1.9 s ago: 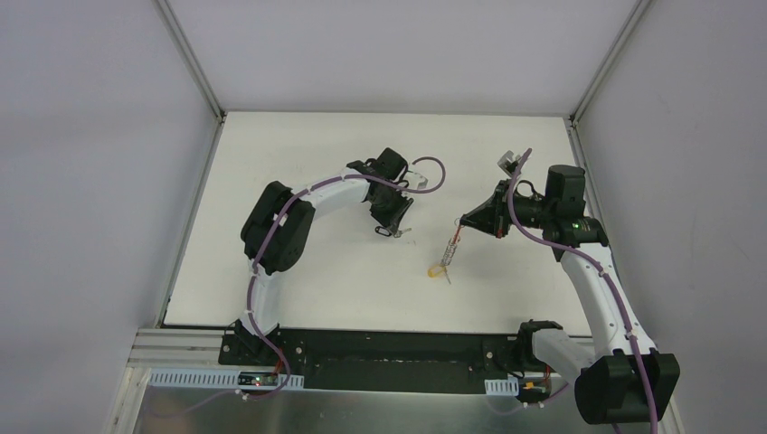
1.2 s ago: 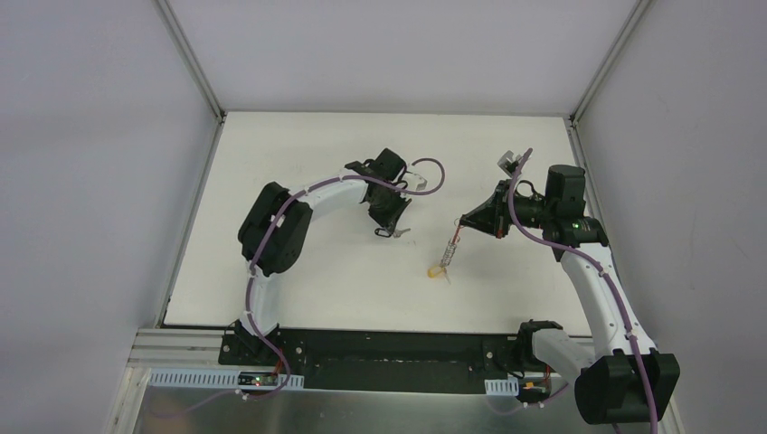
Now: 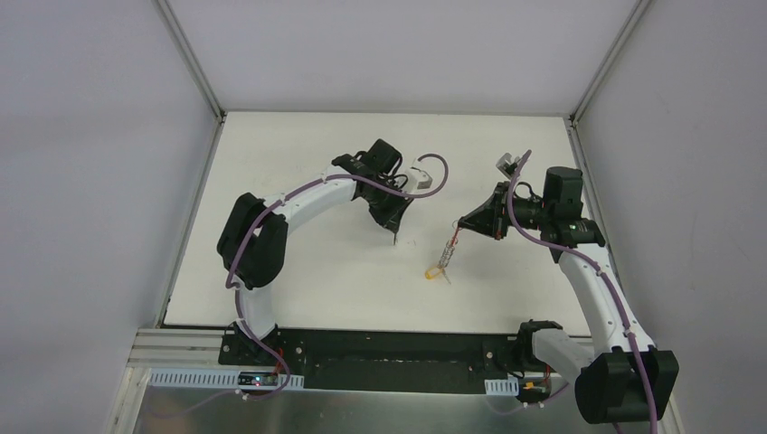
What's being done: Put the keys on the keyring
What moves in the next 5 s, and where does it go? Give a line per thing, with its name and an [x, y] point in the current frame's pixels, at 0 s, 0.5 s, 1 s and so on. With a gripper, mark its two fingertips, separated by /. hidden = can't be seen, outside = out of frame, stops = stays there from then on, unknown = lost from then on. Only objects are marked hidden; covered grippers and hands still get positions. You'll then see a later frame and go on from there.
metal keyring holder with red handle: [451, 246] [442, 247] [421, 240] stops
key with yellow tag: [435, 273] [432, 273] [414, 276] [409, 276] [410, 268] stops
key with black tag: [394, 237] [403, 224] [394, 235] [400, 239] [410, 227] stops
robot's left gripper: [397, 230]/[398, 231] [404, 220]/[405, 221] [398, 223]/[399, 224] [403, 231]/[404, 232] [414, 214]/[415, 214] stops
robot's right gripper: [459, 222]/[459, 222] [451, 220]/[451, 220] [424, 220]/[424, 220] [417, 218]/[417, 218] stops

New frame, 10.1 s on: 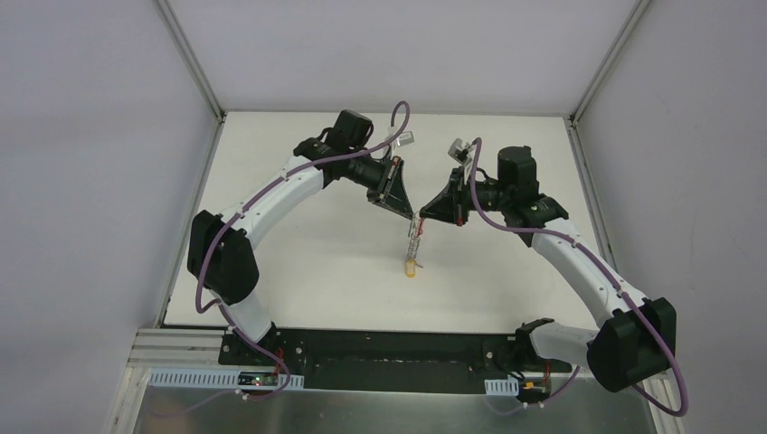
metal keyring holder with red handle: [415, 239] [416, 239] [417, 239] [417, 237] [418, 239] [416, 236] [414, 233] [415, 231] [414, 230] [411, 224] [394, 230]
key with yellow tag: [411, 269] [412, 268] [412, 267] [412, 266] [413, 266] [411, 265] [409, 262] [409, 260] [410, 262] [405, 255] [391, 260]
key with black tag: [412, 227] [414, 227] [416, 228] [416, 228] [416, 224] [412, 225] [410, 223] [410, 223] [410, 222] [405, 218] [391, 223]
robot's left gripper: [414, 213]/[414, 213] [414, 213]/[415, 213] [417, 215]/[417, 215] [415, 215]/[416, 214] [407, 211]/[412, 212] [403, 203]/[407, 211] [410, 204]/[413, 211] [415, 209]/[415, 210] [413, 210]/[413, 211] [409, 203]/[410, 203] [395, 211]/[396, 211]

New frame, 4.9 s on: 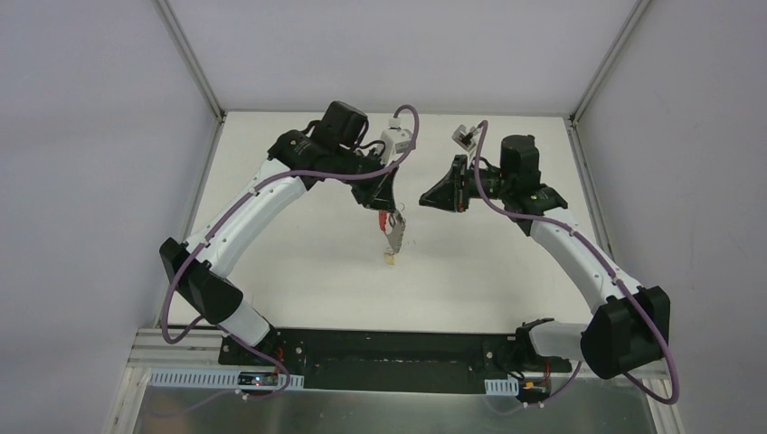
metal keyring holder with red handle: [393, 229] [402, 239] [405, 243] [402, 242] [406, 250] [406, 242] [407, 247] stops
key with yellow tag: [389, 258] [402, 275] [410, 266] [393, 266] [406, 284] [402, 265] [407, 268] [410, 283] [406, 288] [406, 279] [406, 285]
key with black tag: [391, 223] [392, 226] [397, 232] [397, 236] [400, 240] stops
robot's left gripper: [396, 208]/[396, 209] [395, 213]/[396, 214] [399, 221]/[400, 222] [402, 223]/[403, 224] stops
robot's right gripper: [419, 201]/[420, 199] [412, 218]/[414, 211] [412, 217]/[413, 211] [407, 221]/[408, 217] [406, 225]/[406, 222] [406, 226]/[406, 221] [408, 222]/[408, 218] [409, 219]/[409, 214] [411, 223]/[411, 218] stops

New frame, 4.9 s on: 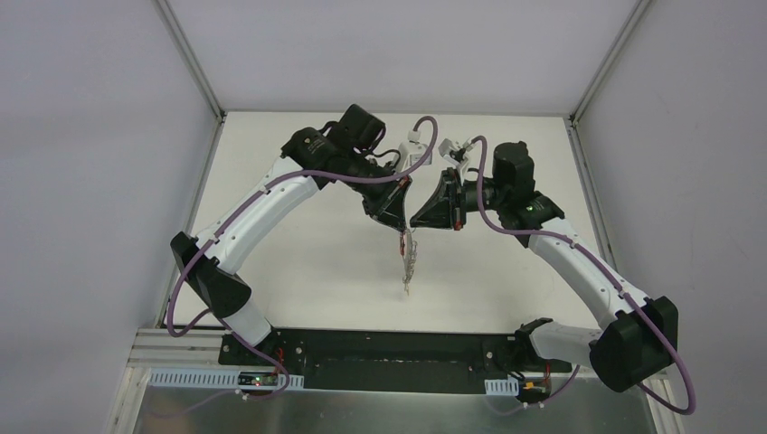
metal keyring holder with red handle: [407, 254] [409, 228] [411, 229] [413, 231] [413, 228] [416, 221] [419, 227] stops
key with yellow tag: [406, 290] [400, 253] [406, 261] [408, 267] [410, 259] [411, 251] [416, 264] [414, 254] [416, 261] stops
key with black tag: [404, 242] [401, 216] [407, 211] [408, 212] [411, 213] [412, 214] [415, 218] stops
robot's left gripper: [406, 227]/[406, 227] [403, 201]/[405, 204] [404, 198]/[408, 205] [409, 198]/[410, 203] [410, 202]/[411, 204] [413, 203]/[413, 204] [417, 207]/[418, 208] [417, 208]/[418, 210] [413, 197]/[416, 204] [418, 199]/[420, 206] [421, 202]/[422, 205]
robot's right gripper: [410, 223]/[410, 223] [412, 206]/[412, 206] [417, 199]/[417, 199] [418, 200]/[418, 200] [419, 199]/[419, 199] stops

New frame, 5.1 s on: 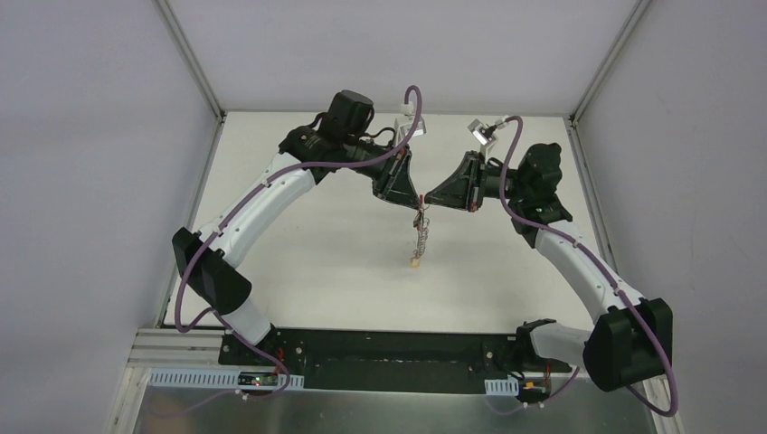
metal keyring holder with red handle: [422, 227] [422, 225] [417, 230] [416, 236] [416, 242] [416, 243] [416, 242] [420, 231] [424, 229] [419, 226] [411, 230]
robot's right gripper: [425, 197]/[425, 197] [425, 198]/[425, 198] [425, 202]/[425, 202] [424, 209]/[424, 204] [420, 218]/[420, 213] [419, 219]/[418, 216] [418, 218]/[418, 218] [421, 206]/[421, 206] [424, 200]/[424, 200] [425, 199]/[425, 199] [426, 205]/[425, 200]

